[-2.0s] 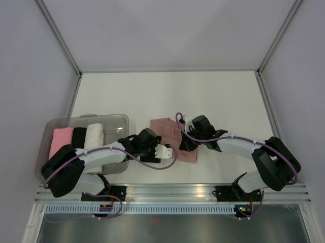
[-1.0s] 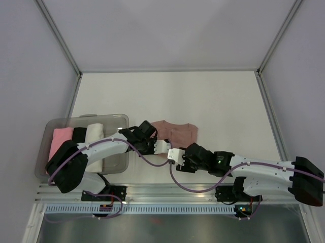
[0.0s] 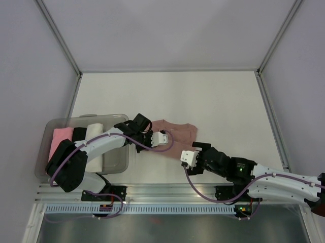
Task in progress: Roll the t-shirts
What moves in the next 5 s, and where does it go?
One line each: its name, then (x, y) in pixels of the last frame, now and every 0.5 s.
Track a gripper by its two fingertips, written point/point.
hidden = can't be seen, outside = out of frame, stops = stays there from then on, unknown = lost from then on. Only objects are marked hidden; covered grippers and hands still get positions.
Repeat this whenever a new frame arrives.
dusty pink t-shirt: (172, 141) (172, 140) (171, 141) (169, 150) (169, 148) (169, 145) (168, 142) (166, 140) stops
robot's left gripper: (149, 149)/(149, 149) (149, 149)/(149, 149) (149, 151)/(149, 151) (148, 156)/(148, 156) (147, 148)/(147, 150) (148, 142)/(149, 146) (148, 139)/(148, 139) (148, 139)/(148, 139) (148, 139)/(148, 139) (147, 138)/(147, 138) (143, 134)/(146, 137)
robot's right gripper: (189, 163)/(193, 146) (188, 169)/(188, 153) (187, 157)/(187, 157) (190, 161)/(190, 161) (189, 153)/(189, 153) (188, 150)/(188, 150) (191, 138)/(193, 134) (174, 141)/(174, 141) (172, 137)/(172, 137) (175, 137)/(175, 137) (182, 136)/(182, 136)

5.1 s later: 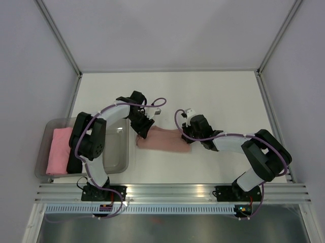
dusty pink t-shirt: (165, 140) (165, 140) (166, 141) (164, 142) (162, 143) (162, 144) (162, 148) (163, 152) stops
robot's left gripper: (142, 133)/(146, 137) (143, 118)/(147, 126) (145, 132)/(144, 148) (147, 140)/(147, 140) (145, 145)/(145, 145) (145, 147)/(145, 147) (144, 151)/(144, 152) (142, 150)/(141, 156) (142, 150)/(142, 151) stops
robot's right gripper: (182, 136)/(182, 136) (182, 137)/(182, 137) (183, 137)/(183, 137) (180, 134)/(184, 130) (183, 154)/(184, 143) (183, 155)/(184, 143) (185, 151)/(185, 151) (186, 157)/(186, 156) (187, 154)/(187, 154) (190, 147)/(193, 141) (170, 153)/(170, 153)

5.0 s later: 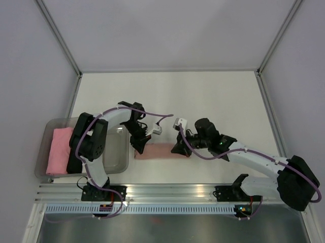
dusty pink t-shirt: (162, 151) (162, 150) (162, 149) (162, 147) (162, 146) (162, 145) (160, 145) (160, 144) (159, 144) (158, 144) (156, 144)
robot's left gripper: (142, 152)/(142, 153) (142, 152)/(142, 153) (141, 152)/(141, 153) (141, 150)/(141, 153) (145, 132)/(147, 140) (147, 140)/(147, 140) (146, 141)/(146, 141) (145, 142)/(145, 142) (145, 143)/(145, 143) (143, 141)/(143, 142) (148, 116)/(154, 130)
robot's right gripper: (171, 151)/(171, 151) (159, 150)/(159, 150) (160, 142)/(160, 142) (161, 142)/(161, 142) (162, 141)/(162, 141) (162, 139)/(162, 139) (170, 133)/(171, 133) (179, 127)/(184, 126) (178, 135)/(185, 133) (176, 137)/(178, 137) (175, 137)/(176, 137)

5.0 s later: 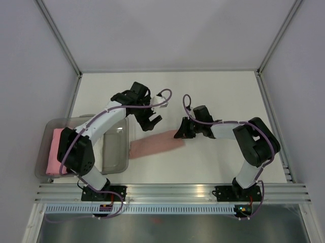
dusty pink t-shirt: (156, 144) (156, 144) (156, 144) (156, 145) (156, 145) (150, 139) (148, 133) (148, 124) (142, 113) (123, 111) (105, 130)
robot's left gripper: (146, 115)/(153, 129) (156, 133)/(157, 149) (156, 135)/(159, 151) (157, 140)/(160, 150) (157, 141)/(160, 146) (150, 135)/(153, 139) (148, 129)/(151, 132) (148, 124)/(152, 126) (146, 113)/(150, 115) (119, 99)/(123, 100) (103, 129)/(108, 130)
robot's right gripper: (175, 137)/(176, 137) (174, 135)/(175, 136) (175, 134)/(176, 134) (174, 131)/(180, 131) (184, 117)/(192, 118) (187, 118)/(195, 119) (189, 117)/(197, 118) (191, 117)/(198, 118) (191, 117)/(199, 117) (191, 119)/(199, 120) (193, 122)/(200, 122)

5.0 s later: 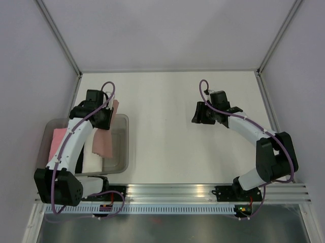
dusty pink t-shirt: (106, 130) (104, 136) (104, 141) (108, 145) (110, 145) (111, 144) (112, 143) (114, 143) stops
robot's left gripper: (104, 126)/(109, 127) (94, 135)/(99, 135) (100, 138)/(104, 138) (108, 141)/(112, 142) (105, 140)/(117, 141) (101, 126)/(103, 126) (102, 127)/(103, 126) (109, 128)/(111, 128) (104, 123)/(107, 123) (99, 150)/(102, 151) (106, 153)/(109, 155)
robot's right gripper: (192, 121)/(200, 121) (193, 121)/(201, 121) (193, 121)/(201, 122) (194, 121)/(202, 121) (195, 120)/(203, 121) (195, 120)/(203, 120) (195, 119)/(203, 120) (169, 119)/(173, 117) (134, 133)/(138, 131) (129, 137)/(133, 135) (127, 141)/(130, 140)

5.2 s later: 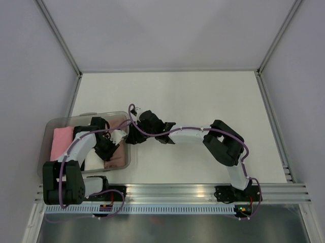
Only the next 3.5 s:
robot's left gripper: (108, 158)/(109, 160) (109, 162)/(111, 166) (107, 148)/(109, 153) (121, 140)/(124, 146) (120, 149)/(122, 152) (120, 137)/(123, 141) (68, 129)/(82, 130) (53, 143)/(70, 137)
robot's right gripper: (127, 142)/(130, 140) (126, 142)/(130, 140) (127, 141)/(130, 139) (136, 127)/(140, 126) (142, 127)/(147, 126) (147, 124)/(151, 123) (193, 100)/(204, 102) (213, 108)/(226, 111)

